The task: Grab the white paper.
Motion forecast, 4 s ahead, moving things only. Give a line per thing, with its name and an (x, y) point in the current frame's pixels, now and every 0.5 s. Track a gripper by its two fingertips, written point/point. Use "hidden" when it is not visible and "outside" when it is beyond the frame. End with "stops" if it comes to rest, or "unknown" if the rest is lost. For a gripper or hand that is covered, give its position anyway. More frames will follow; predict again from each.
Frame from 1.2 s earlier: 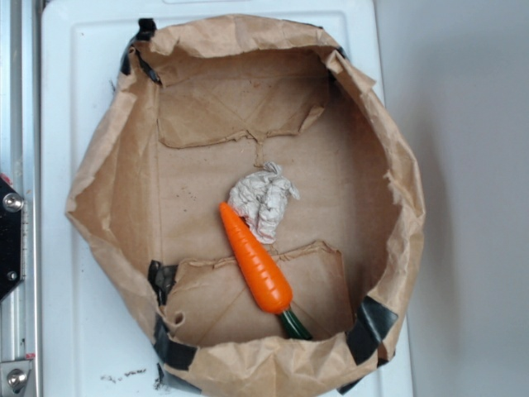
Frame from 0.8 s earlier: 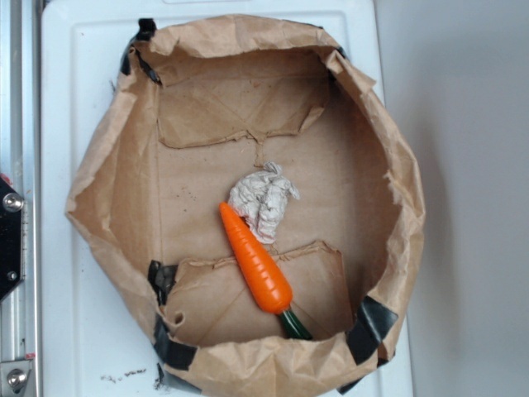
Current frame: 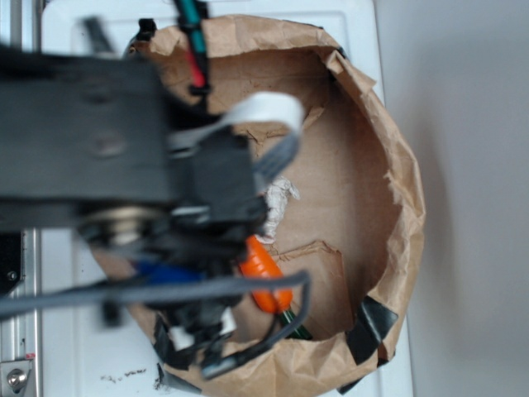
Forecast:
orange toy carrot: (261, 270) (261, 270) (261, 270) (261, 270) (261, 270) (262, 270) (236, 285) (182, 314) hidden
black robot gripper: (184, 337)/(169, 165) (226, 315)/(213, 155) (255, 295)/(241, 151) (263, 280)/(246, 156) (271, 264)/(250, 162) (271, 252)/(252, 179) (239, 262)/(223, 208) (176, 296)/(161, 240) (160, 306)/(147, 245)

